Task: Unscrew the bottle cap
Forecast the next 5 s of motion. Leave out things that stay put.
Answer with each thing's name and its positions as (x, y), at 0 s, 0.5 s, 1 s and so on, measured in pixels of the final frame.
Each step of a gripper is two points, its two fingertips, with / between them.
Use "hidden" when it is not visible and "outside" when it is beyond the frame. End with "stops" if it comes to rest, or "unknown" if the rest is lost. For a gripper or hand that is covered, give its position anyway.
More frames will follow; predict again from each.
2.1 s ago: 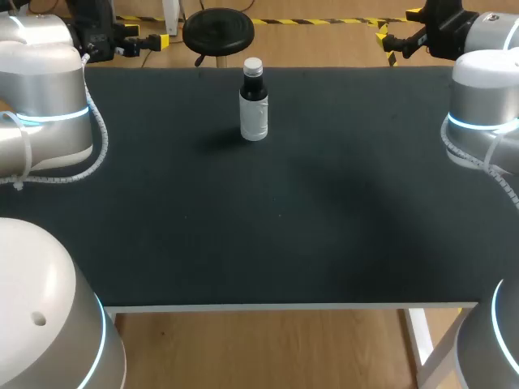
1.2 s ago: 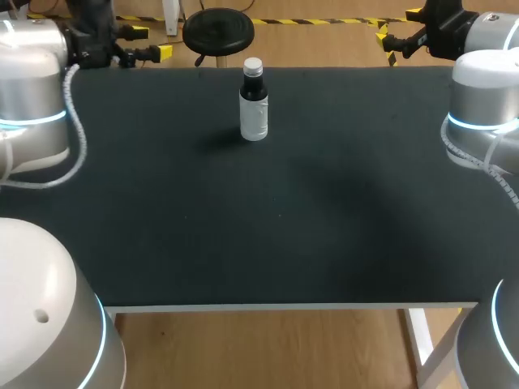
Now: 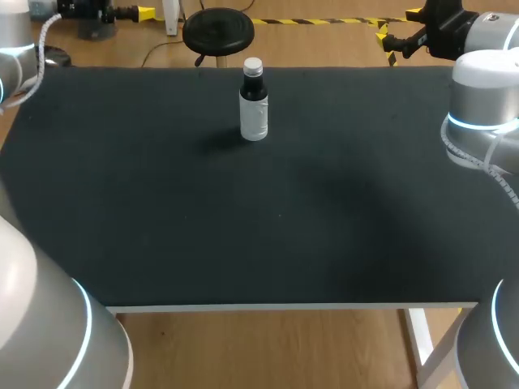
robot's left gripper: outside/(151, 7) outside/(152, 8) outside/(152, 8) outside/(148, 6) outside/(162, 16) (179, 12)/(178, 34) (190, 45)/(188, 66) (213, 58)/(210, 80) (227, 60)/(225, 83) (231, 61)/(230, 84) (240, 64)/(239, 87)

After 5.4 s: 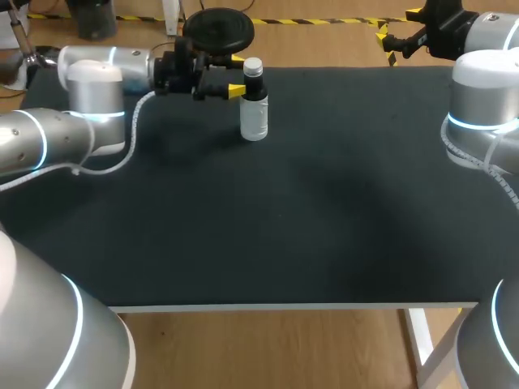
robot's left gripper: (244, 63)/(243, 86) (250, 63)/(247, 86) (253, 65)/(250, 88) (257, 64)/(255, 88) (255, 66)/(253, 89) (254, 73)/(254, 83) stops
robot's right gripper: (377, 35)/(403, 15) (377, 35)/(404, 15) (377, 35)/(404, 15) (377, 35)/(404, 15) (377, 35)/(403, 15) (377, 35)/(404, 15) (377, 35)/(404, 15) (377, 35)/(404, 15) (377, 35)/(404, 15) (364, 36)/(385, 13) (349, 48)/(361, 24)

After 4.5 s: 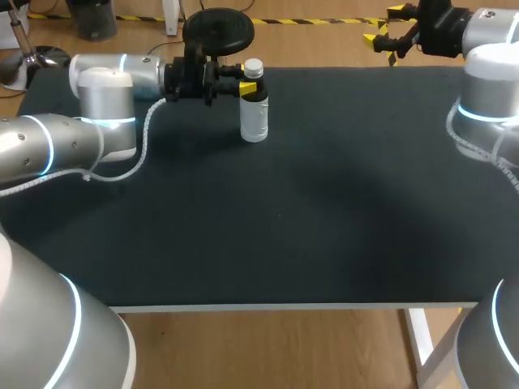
robot's right gripper: (364, 36)/(385, 13) (349, 48)/(361, 24) (316, 56)/(325, 32) (305, 65)/(312, 41) (302, 64)/(309, 40) (275, 72)/(283, 50) (255, 80)/(262, 57) (246, 81)/(254, 59) (244, 80)/(254, 57) (241, 76)/(253, 54) (238, 74)/(251, 52)

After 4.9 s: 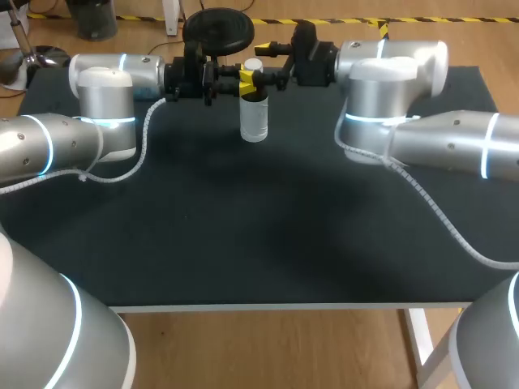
white bottle cap: (254, 66) (254, 66) (254, 66) (254, 66) (254, 66) (256, 65) (253, 65) (252, 66) (269, 68) (290, 71) (312, 73)
robot's right gripper: (239, 74)/(251, 52) (239, 73)/(254, 52) (236, 74)/(255, 53) (238, 72)/(253, 56) (241, 69)/(249, 60) (246, 67)/(252, 57) (246, 70)/(246, 59) (246, 72)/(242, 61) (250, 72)/(243, 62) (268, 51)/(261, 40) (309, 72)/(303, 63)

